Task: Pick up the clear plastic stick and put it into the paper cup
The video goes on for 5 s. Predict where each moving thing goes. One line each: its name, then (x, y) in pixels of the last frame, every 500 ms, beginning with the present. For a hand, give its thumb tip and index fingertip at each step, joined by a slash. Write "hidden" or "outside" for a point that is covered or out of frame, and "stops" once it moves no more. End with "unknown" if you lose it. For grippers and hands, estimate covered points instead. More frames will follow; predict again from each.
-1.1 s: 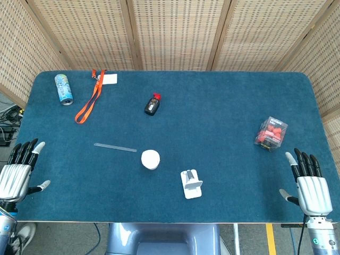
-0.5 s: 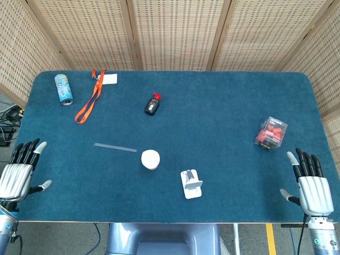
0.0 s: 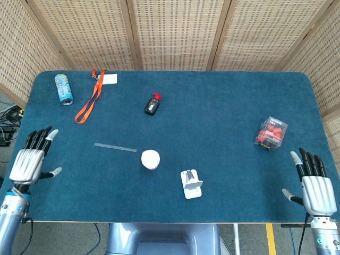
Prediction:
clear plastic stick: (115, 147) (115, 147) (115, 147) (115, 147) (115, 147) (115, 147) (115, 148) (116, 140) (131, 142) (153, 153) (156, 157)
left robot hand: (61, 169)/(57, 130) (88, 152)/(92, 138) (105, 150)/(108, 141) (116, 149)/(120, 143) (117, 151)/(120, 146) (118, 151)/(120, 146) (118, 151)/(119, 147) (120, 143)/(121, 139) (134, 144)/(135, 139) (154, 154)/(156, 148) (157, 158)/(159, 152)
right robot hand: (283, 190)/(292, 152) (283, 189)/(292, 151) (286, 187)/(297, 150) (289, 185)/(302, 148) (288, 185)/(302, 148) (288, 185)/(301, 149) (288, 185)/(300, 149) (288, 185)/(301, 148) (289, 185)/(303, 148) stops

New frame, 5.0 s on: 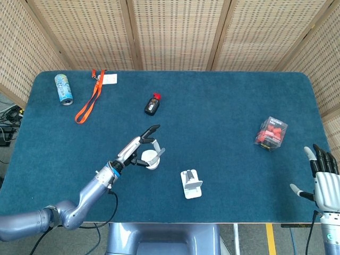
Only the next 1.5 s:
left robot hand: (157, 158)/(159, 152) (155, 163)/(159, 135) (147, 160)/(148, 124) (99, 156)/(95, 120)

